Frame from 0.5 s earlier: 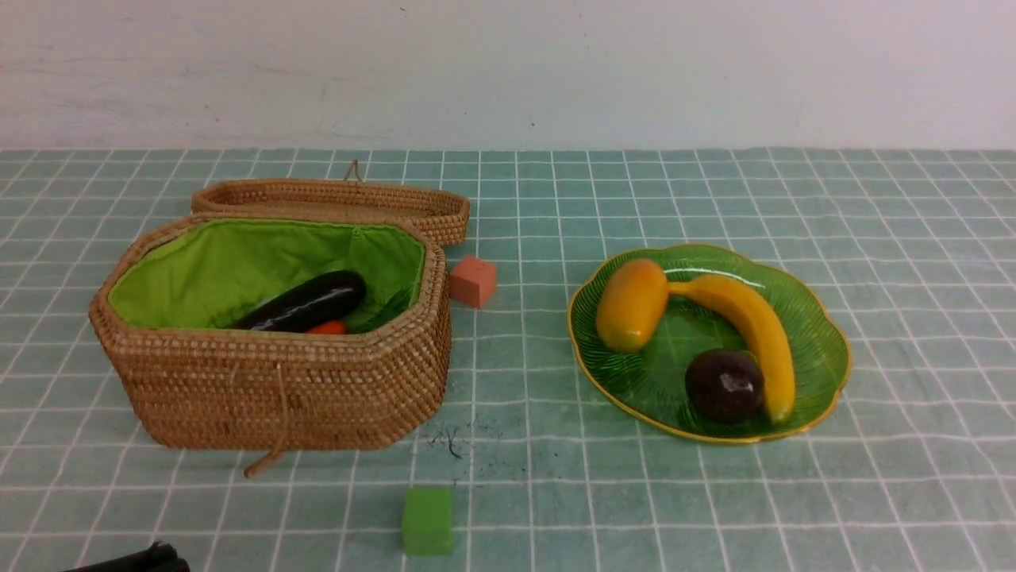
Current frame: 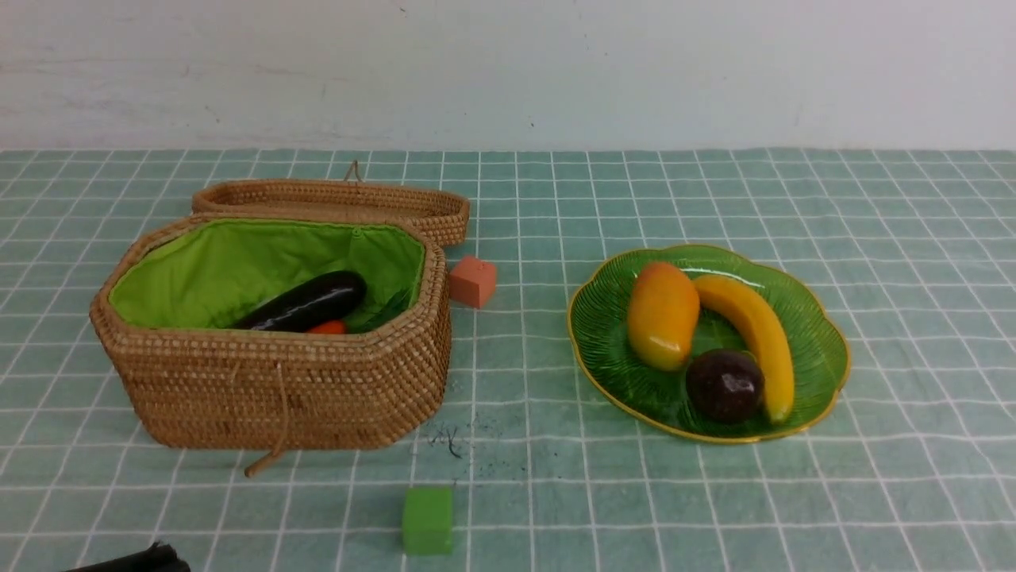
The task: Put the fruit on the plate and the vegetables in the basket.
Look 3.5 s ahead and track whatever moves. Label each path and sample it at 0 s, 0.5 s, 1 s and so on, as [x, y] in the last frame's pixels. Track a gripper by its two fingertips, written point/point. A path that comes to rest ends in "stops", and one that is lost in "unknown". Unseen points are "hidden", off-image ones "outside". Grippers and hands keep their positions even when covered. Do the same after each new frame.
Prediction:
robot's left gripper: [173, 570]/outside outside outside outside [30, 514]/[30, 514] outside stops

